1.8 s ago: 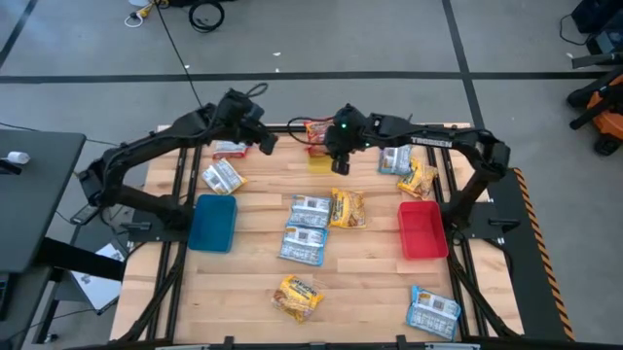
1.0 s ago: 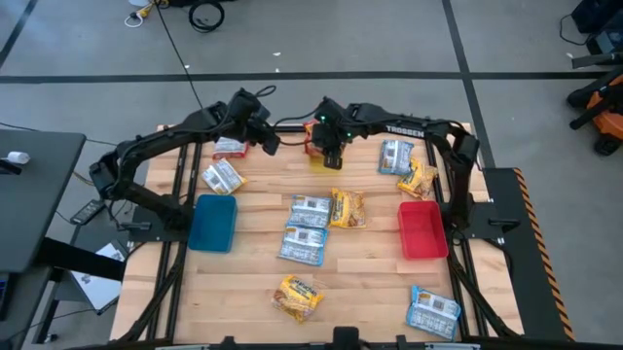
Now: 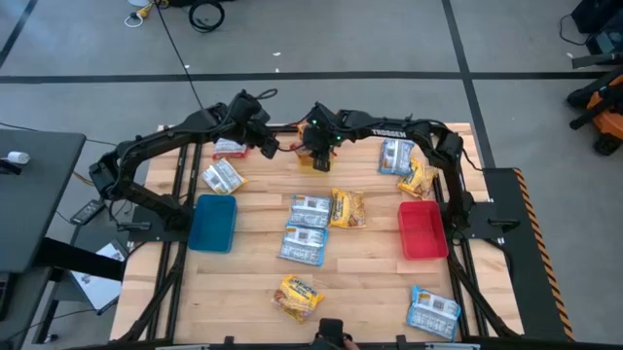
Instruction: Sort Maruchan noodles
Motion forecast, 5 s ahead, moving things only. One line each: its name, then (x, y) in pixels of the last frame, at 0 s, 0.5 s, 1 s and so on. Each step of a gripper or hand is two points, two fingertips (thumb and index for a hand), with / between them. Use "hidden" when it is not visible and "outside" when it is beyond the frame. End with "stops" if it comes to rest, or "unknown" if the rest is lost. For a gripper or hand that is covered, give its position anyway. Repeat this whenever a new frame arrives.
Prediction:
red noodle packet: (231, 145) hidden hidden hidden hidden (231, 145) (231, 145) (231, 145) (231, 146) (239, 154) (252, 167)
hand on the right: (341, 348)/(346, 338) (342, 346)/(347, 335) (343, 344)/(348, 331) (345, 343)/(351, 329) (349, 344)/(356, 330) (354, 346)/(362, 332) outside outside outside outside outside
robot's left gripper: (272, 142)/(279, 147) (274, 143)/(281, 148) (280, 152)/(287, 157) (293, 154)/(300, 160) (280, 149)/(287, 155) (255, 133)/(264, 136) (239, 137)/(249, 147) (232, 143)/(236, 156) (235, 149)/(238, 156) (236, 158)/(236, 158) (253, 163)/(253, 163)
robot's right gripper: (310, 156)/(311, 148) (305, 155)/(307, 147) (301, 151)/(305, 143) (309, 148)/(312, 141) (309, 150)/(315, 137) (314, 150)/(320, 133) (314, 138)/(320, 119) (319, 157)/(323, 138) (318, 158)/(322, 139) (317, 163)/(319, 143) (316, 177)/(315, 157)

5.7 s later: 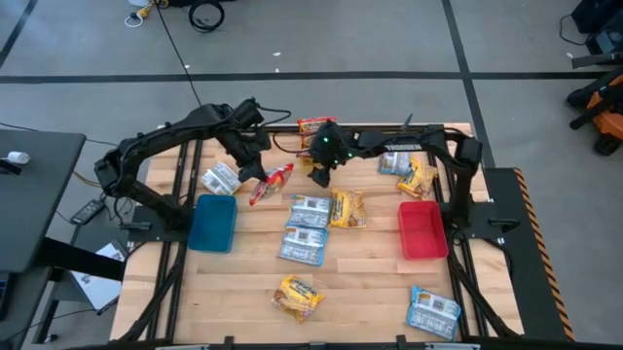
red noodle packet: (271, 184) (284, 176) (297, 169) (311, 161) (308, 166) (307, 165) (309, 161) (313, 155) stops
hand on the right: outside outside outside (387, 348)/(394, 339) (370, 347)/(376, 335) outside outside (384, 331)/(389, 317) outside outside outside
robot's left gripper: (267, 181)/(267, 181) (288, 168)/(288, 168) (306, 149)/(306, 149) (308, 163)/(308, 163) (304, 167)/(304, 168) (301, 170)/(301, 170) (307, 163)/(307, 163) (312, 151)/(312, 153) (310, 141)/(315, 149) (304, 128)/(311, 136) (278, 96)/(285, 107)
robot's right gripper: (308, 176)/(313, 163) (317, 150)/(324, 137) (322, 145)/(327, 131) (334, 138)/(339, 122) (318, 138)/(324, 123) (330, 160)/(332, 146) (327, 145)/(330, 131) (333, 128)/(336, 112) (330, 150)/(330, 134) (328, 167)/(325, 150) (315, 164)/(314, 150)

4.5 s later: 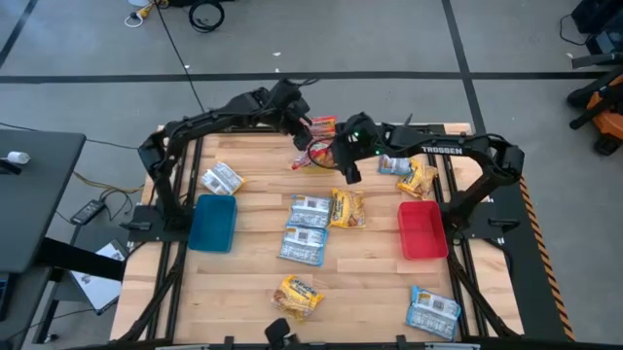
yellow noodle packet: (348, 208) (348, 208) (348, 208) (348, 208) (348, 208) (348, 208) (348, 208) (351, 215) (364, 237) (368, 239) (362, 238)
robot's left gripper: (304, 128)/(311, 136) (278, 96)/(285, 107) (258, 98)/(265, 108) (279, 118)/(285, 128) (270, 111)/(276, 122) (256, 105)/(262, 117) (263, 129)/(266, 142) (280, 160)/(280, 174) (282, 174)/(282, 189) (277, 194)/(278, 208) (257, 194)/(258, 208)
robot's right gripper: (328, 167)/(325, 150) (315, 164)/(314, 150) (318, 150)/(318, 149) (321, 147)/(321, 147) (321, 156)/(323, 154) (327, 162)/(331, 154) (343, 197)/(342, 181) (350, 218)/(345, 206) (349, 227)/(342, 215) (359, 245)/(353, 237) (353, 230)/(353, 230)

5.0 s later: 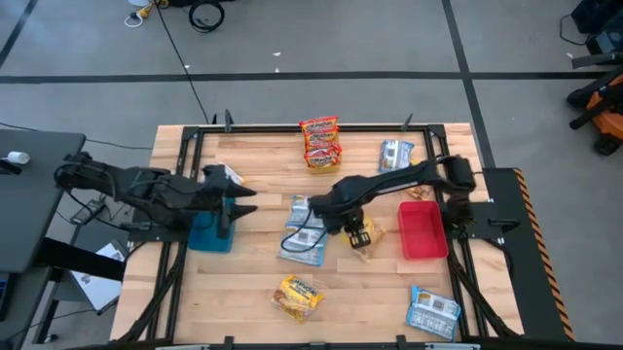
yellow noodle packet: (362, 238) (391, 224) (420, 210) (420, 201) (420, 197) (419, 195) (417, 197) (416, 198) (415, 195) stops
red plastic bin: (422, 229) (422, 229) (422, 229) (421, 222) (419, 221) (419, 220) (419, 220) (418, 219) (416, 217) (413, 214) (413, 210)
robot's left gripper: (257, 194)/(258, 208) (251, 202)/(250, 217) (253, 196)/(252, 210) (283, 179)/(285, 191) (305, 167)/(308, 178) (288, 164)/(291, 176) (272, 172)/(274, 184) (252, 171)/(253, 184) (250, 169)/(250, 183) (244, 175)/(243, 189) (239, 197)/(235, 212)
robot's right gripper: (353, 230)/(353, 230) (389, 200)/(389, 200) (426, 202)/(426, 202) (430, 187)/(430, 186) (418, 191)/(418, 191) (428, 187)/(428, 186) (414, 203)/(418, 195) (399, 201)/(408, 202) (408, 198)/(415, 198) (409, 210)/(416, 211) (405, 205)/(412, 205)

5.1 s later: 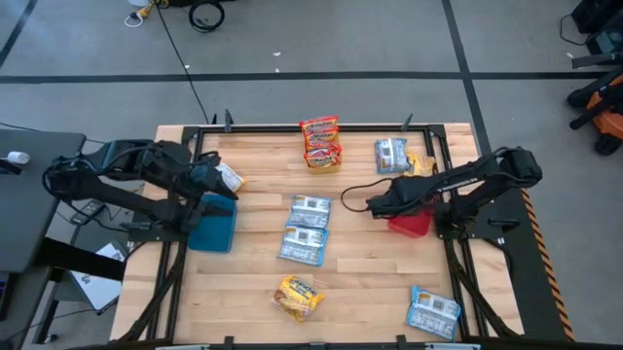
yellow noodle packet: (298, 298) (298, 298) (298, 298) (297, 298) (295, 294) (303, 285) (322, 276) (342, 267) (386, 222) (409, 207) (411, 211)
robot's left gripper: (238, 199)/(234, 214) (243, 227)/(237, 242) (264, 271)/(262, 285) (264, 316)/(266, 329) (278, 295)/(282, 308) (279, 287)/(279, 300) (286, 275)/(285, 288) (282, 257)/(283, 270) (288, 237)/(292, 249) (292, 232)/(298, 242) (292, 233)/(298, 243)
robot's right gripper: (399, 208)/(406, 208) (407, 239)/(414, 236) (344, 249)/(348, 244) (312, 299)/(316, 285) (298, 288)/(304, 278) (302, 275)/(309, 265) (300, 280)/(304, 274) (333, 257)/(334, 256) (393, 206)/(393, 205) (418, 209)/(418, 209) (404, 221)/(404, 219)

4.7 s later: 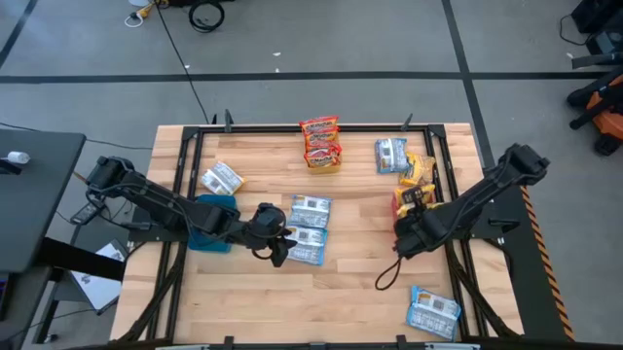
yellow noodle packet: (418, 170) (418, 170) (418, 170) (418, 170) (418, 170) (418, 170) (418, 170) (417, 167) (407, 160) (401, 180) (403, 220)
robot's left gripper: (292, 233)/(298, 242) (292, 233)/(298, 244) (286, 228)/(291, 239) (286, 205)/(288, 217) (267, 183)/(268, 196) (260, 187)/(261, 199) (259, 173)/(262, 184) (259, 166)/(263, 177) (260, 178)/(262, 190) (275, 173)/(276, 187) (292, 183)/(293, 196)
robot's right gripper: (414, 213)/(414, 213) (405, 224)/(404, 219) (411, 242)/(420, 237) (411, 226)/(421, 224) (402, 207)/(413, 204) (410, 163)/(418, 157) (409, 166)/(417, 160) (418, 174)/(422, 171) (411, 149)/(412, 149) (407, 176)/(407, 176) (411, 214)/(411, 214)

